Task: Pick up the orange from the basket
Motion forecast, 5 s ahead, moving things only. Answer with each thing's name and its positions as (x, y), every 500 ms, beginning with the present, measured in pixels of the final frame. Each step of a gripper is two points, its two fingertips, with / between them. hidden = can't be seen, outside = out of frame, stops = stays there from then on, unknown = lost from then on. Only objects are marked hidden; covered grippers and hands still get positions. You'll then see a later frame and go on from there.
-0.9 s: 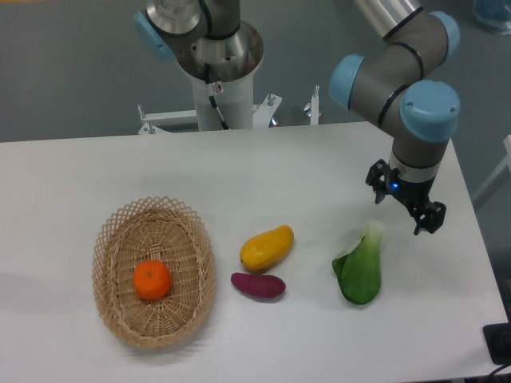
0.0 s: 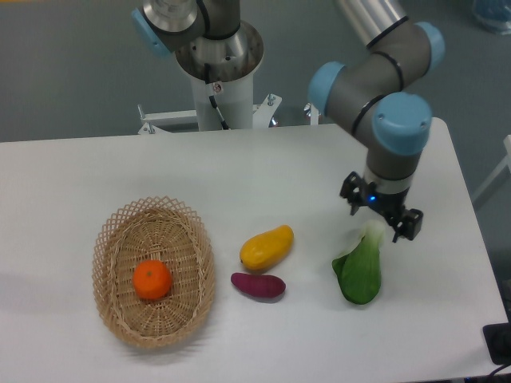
orange: (152, 279) (152, 279) (152, 279) (152, 279) (151, 279) (149, 280) (146, 281) (148, 279) (168, 274) (233, 265) (294, 247)
gripper: (390, 240)/(350, 216) (350, 254)/(308, 234) (273, 274)/(229, 256) (200, 279)/(160, 257) (174, 282)/(137, 259) (170, 284)/(133, 261) (165, 287)/(129, 266) (157, 282)/(139, 273) (173, 279)/(154, 270) (240, 271)/(219, 263) (311, 249)/(290, 240)

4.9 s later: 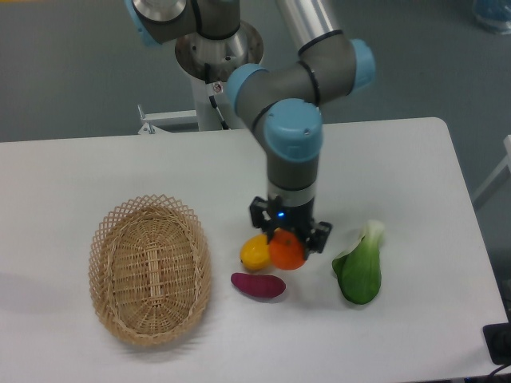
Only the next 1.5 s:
orange: (287, 250) (317, 237) (336, 228) (344, 223)
gripper: (292, 258)/(271, 250) (337, 240)/(315, 231) (343, 233)/(324, 221) (358, 229)/(340, 216)

